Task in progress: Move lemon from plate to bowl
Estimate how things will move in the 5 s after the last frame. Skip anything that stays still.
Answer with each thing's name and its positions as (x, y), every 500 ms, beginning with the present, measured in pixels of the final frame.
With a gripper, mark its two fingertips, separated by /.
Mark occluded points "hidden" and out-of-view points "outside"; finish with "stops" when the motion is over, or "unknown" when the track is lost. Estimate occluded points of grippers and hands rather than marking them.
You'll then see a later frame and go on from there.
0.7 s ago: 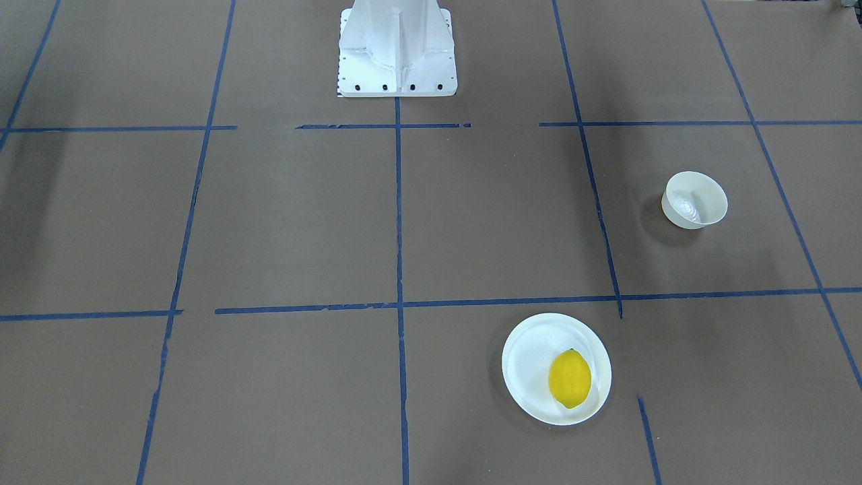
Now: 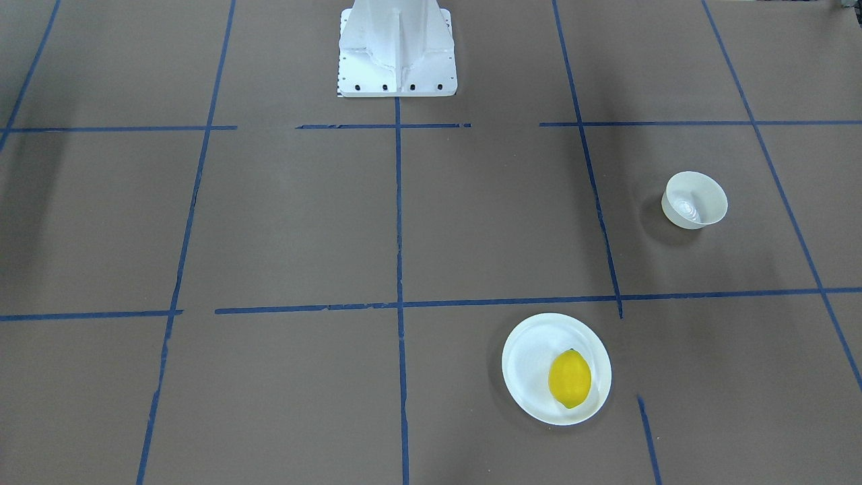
yellow lemon: (570, 379) (570, 379) (570, 379) (570, 379) (570, 379) (570, 379) (569, 381) (571, 383) (596, 390) (646, 330) (705, 248)
robot's left gripper: outside outside outside/(851, 237) (768, 339)/(706, 317) (648, 377)/(592, 361) (608, 377)/(556, 365) (596, 379)/(545, 368) (587, 383)/(550, 375) (610, 389)/(571, 384) (668, 338)/(626, 339) (735, 235)/(694, 234)

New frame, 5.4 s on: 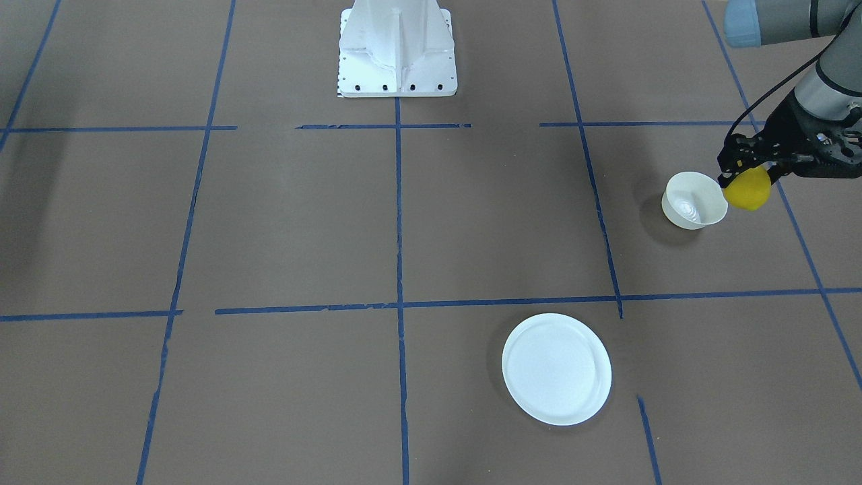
yellow lemon: (748, 189) (733, 191) (718, 194) (703, 197) (692, 198) stops
robot's left gripper: (761, 187)/(723, 186) (755, 188)/(723, 189) (719, 191)/(690, 192) (713, 192)/(684, 194) (715, 194)/(682, 196) (721, 193)/(681, 194) (790, 198)/(743, 194) outside/(853, 172) outside stops

